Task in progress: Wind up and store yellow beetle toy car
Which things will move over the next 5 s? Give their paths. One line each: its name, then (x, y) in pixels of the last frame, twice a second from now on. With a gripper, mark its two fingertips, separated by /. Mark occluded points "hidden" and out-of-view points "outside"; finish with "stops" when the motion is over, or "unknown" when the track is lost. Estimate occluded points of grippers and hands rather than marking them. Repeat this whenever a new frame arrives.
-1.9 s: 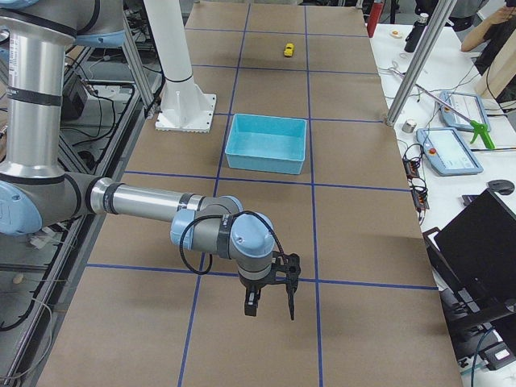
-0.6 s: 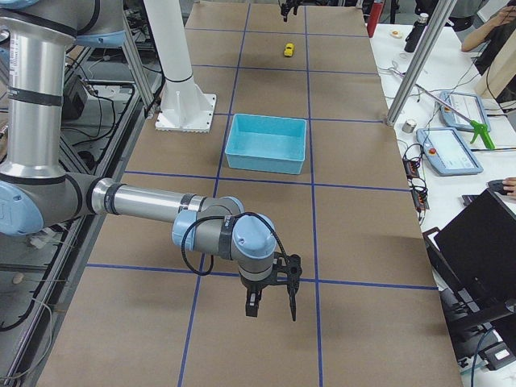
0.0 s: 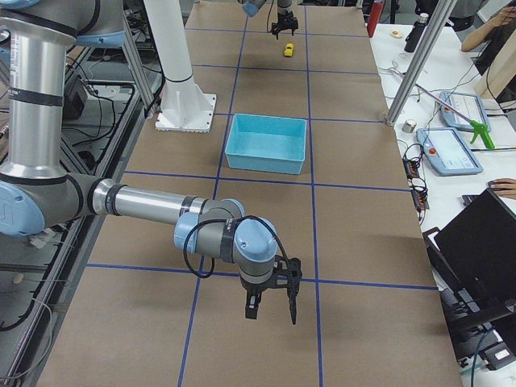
yellow beetle toy car: (289, 50) (289, 50) (289, 50) (289, 50) (289, 50) (290, 51) (290, 52) (290, 58) (289, 65) (288, 69) (288, 70)
robot's left gripper: (292, 36)/(278, 39) (300, 47)/(285, 46) (300, 51)/(286, 49) (297, 51)/(283, 49) (294, 53)/(283, 51) (293, 55)/(286, 54) (295, 56)/(287, 54) (296, 61)/(288, 60) (294, 70)/(286, 69) (292, 77)/(284, 76) (293, 76)/(284, 75)
robot's right gripper: (258, 279)/(253, 311) (258, 280)/(253, 312) (258, 281)/(253, 313) (259, 279)/(254, 311) (259, 278)/(255, 310) (259, 278)/(255, 310) (260, 278)/(256, 310) (262, 278)/(258, 310) (263, 278)/(259, 310) (268, 277)/(264, 309) (268, 277)/(265, 309)

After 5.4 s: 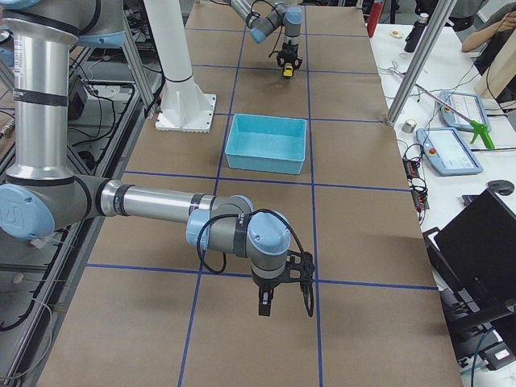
yellow beetle toy car: (288, 71) (287, 70) (286, 69) (286, 68) (286, 67) (285, 66) (285, 64) (285, 62) stops
robot's left gripper: (293, 76)/(284, 75) (292, 76)/(284, 74) (291, 75)/(283, 73) (290, 74)/(282, 72) (289, 72)/(281, 71) (290, 71)/(282, 70) (289, 70)/(281, 68) (289, 68)/(281, 66) stops
robot's right gripper: (268, 276)/(265, 308) (269, 274)/(267, 306) (284, 256)/(286, 287) (282, 255)/(283, 285) (275, 259)/(276, 289) (275, 260)/(275, 290) stops

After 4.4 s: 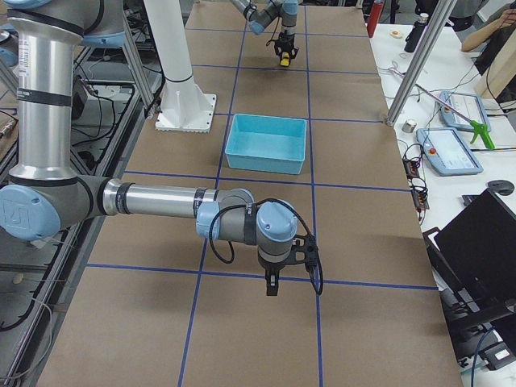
yellow beetle toy car: (285, 60) (285, 59) (286, 58) (286, 57) (285, 56) (286, 55) (284, 61) (273, 87) (259, 120) (259, 118) hidden
robot's left gripper: (289, 65)/(282, 63) (289, 64)/(281, 63) (290, 63)/(283, 61) (290, 62)/(282, 60) (289, 61)/(282, 59) (289, 60)/(282, 58) (293, 58)/(282, 55) (297, 53)/(283, 51) (302, 45)/(287, 45) (304, 26)/(292, 30) outside/(293, 4)
robot's right gripper: (271, 258)/(271, 289) (271, 259)/(271, 289) (271, 259)/(271, 289) (271, 259)/(271, 289) (271, 259)/(271, 289) (271, 259)/(271, 289) (271, 259)/(271, 289) (271, 259)/(271, 289) (271, 258)/(271, 289) (270, 258)/(270, 288) (283, 231)/(286, 260)

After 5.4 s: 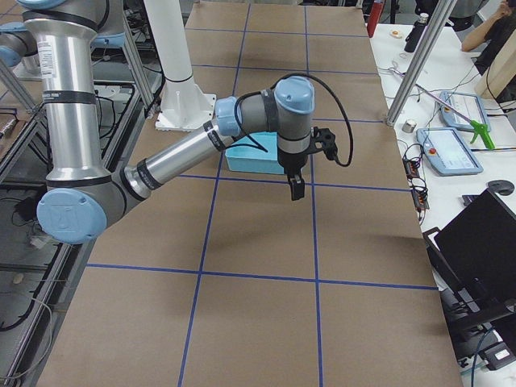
robot's right gripper: (287, 175)/(295, 199) (276, 135)/(292, 150) (281, 104)/(302, 112) (271, 90)/(291, 94) (256, 88)/(275, 90) (252, 99)/(270, 100) (252, 108)/(270, 109) (254, 112)/(271, 113) (253, 114)/(270, 115) (251, 116)/(266, 116) (254, 113)/(262, 114)

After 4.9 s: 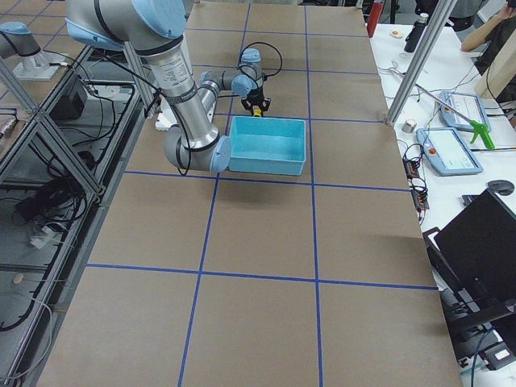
yellow beetle toy car: (257, 116) (260, 102) (262, 105) (264, 119) (266, 133) (262, 143) (260, 147) stops
robot's right gripper: (254, 116)/(262, 116) (255, 102)/(263, 102) (260, 92)/(270, 93) (262, 113)/(272, 113) (262, 131)/(272, 131) (258, 143)/(268, 143) (253, 144)/(265, 145) (256, 130)/(276, 131) (271, 116)/(293, 120) (311, 139)/(329, 152) (313, 209)/(320, 236)

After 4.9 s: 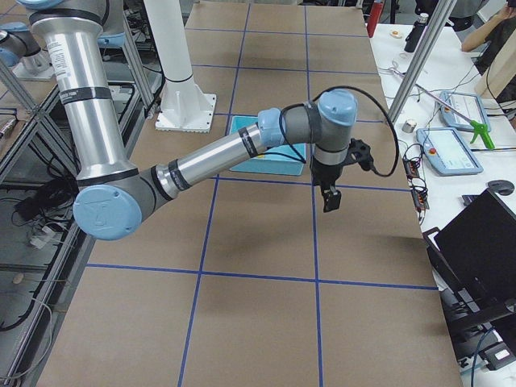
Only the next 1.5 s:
robot's right gripper: (316, 187)/(327, 211) (304, 236)/(307, 265) (300, 239)/(302, 269) (298, 241)/(300, 270)

